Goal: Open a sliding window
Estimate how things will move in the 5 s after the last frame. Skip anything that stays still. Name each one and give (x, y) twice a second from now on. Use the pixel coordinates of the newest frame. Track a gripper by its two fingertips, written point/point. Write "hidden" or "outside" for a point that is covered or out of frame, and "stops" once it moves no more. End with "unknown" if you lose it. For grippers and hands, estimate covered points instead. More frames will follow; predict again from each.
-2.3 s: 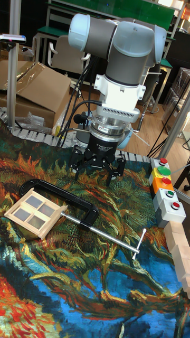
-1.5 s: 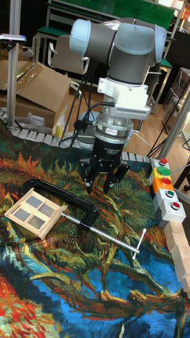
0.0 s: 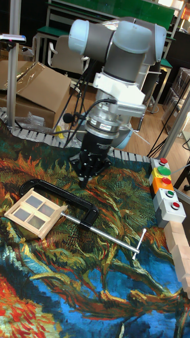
black two-finger gripper: (81, 187)/(83, 187) (79, 185)/(81, 186) (76, 184)/(78, 184) (61, 181)/(63, 181) (51, 183)/(53, 183) (46, 190)/(47, 190) (44, 198)/(45, 198) (46, 203)/(48, 203) (46, 207)/(48, 207) (41, 207)/(42, 207) (35, 206)/(37, 205)

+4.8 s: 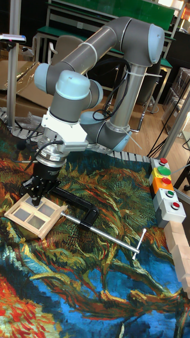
black two-finger gripper: (35, 206)/(37, 206) (35, 205)/(37, 205) (34, 204)/(36, 203) (35, 200)/(36, 200) (36, 199)/(38, 199) (37, 199)/(39, 199) (35, 199)/(37, 198) (34, 200)/(35, 200) (33, 202)/(35, 201) (32, 203)/(34, 202) (30, 202)/(31, 201)

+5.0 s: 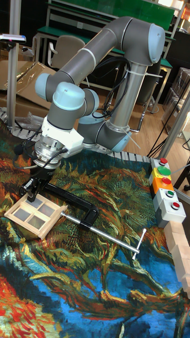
black two-finger gripper: (30, 202)/(31, 201) (30, 202)/(32, 201) (30, 201)/(32, 201) (30, 201)/(31, 200) (32, 203)/(33, 202) (33, 204)/(34, 203) (34, 204)/(35, 204) (34, 205)/(36, 204) (34, 205)/(36, 204) (35, 206)/(36, 205) (36, 207)/(37, 206)

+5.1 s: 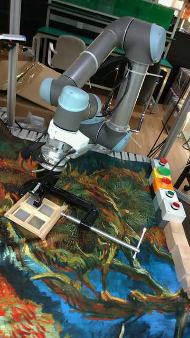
wood-framed sliding window pane: (35, 202) (36, 203) (38, 204) stops
black two-finger gripper: (36, 207)/(37, 206) (39, 208)/(40, 207) (41, 209)/(43, 208) (41, 208)/(43, 207) (41, 208)/(42, 207) (41, 209)/(42, 208) (43, 209)/(44, 208) (45, 209)/(47, 208) (42, 207)/(44, 206) (36, 203)/(37, 202) (29, 200)/(31, 199)

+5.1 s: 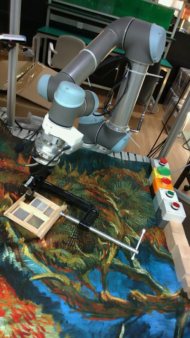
wood-framed sliding window pane: (39, 205) (39, 205) (40, 205) (41, 206) (42, 207) (44, 207) (44, 208) stops
black two-finger gripper: (28, 199)/(29, 198) (29, 200)/(31, 199) (30, 201)/(32, 200) (31, 201)/(33, 200) (33, 202)/(35, 201) (35, 203)/(36, 202) (34, 203)/(35, 202) (34, 203)/(35, 202) (35, 203)/(36, 203) (35, 202)/(36, 201) (34, 200)/(36, 200)

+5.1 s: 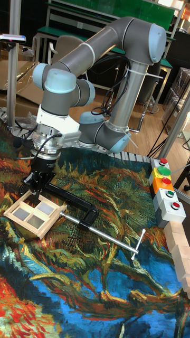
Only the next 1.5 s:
black two-finger gripper: (34, 200)/(36, 200) (43, 200)/(45, 200) (54, 201)/(56, 200) (61, 201)/(62, 200)

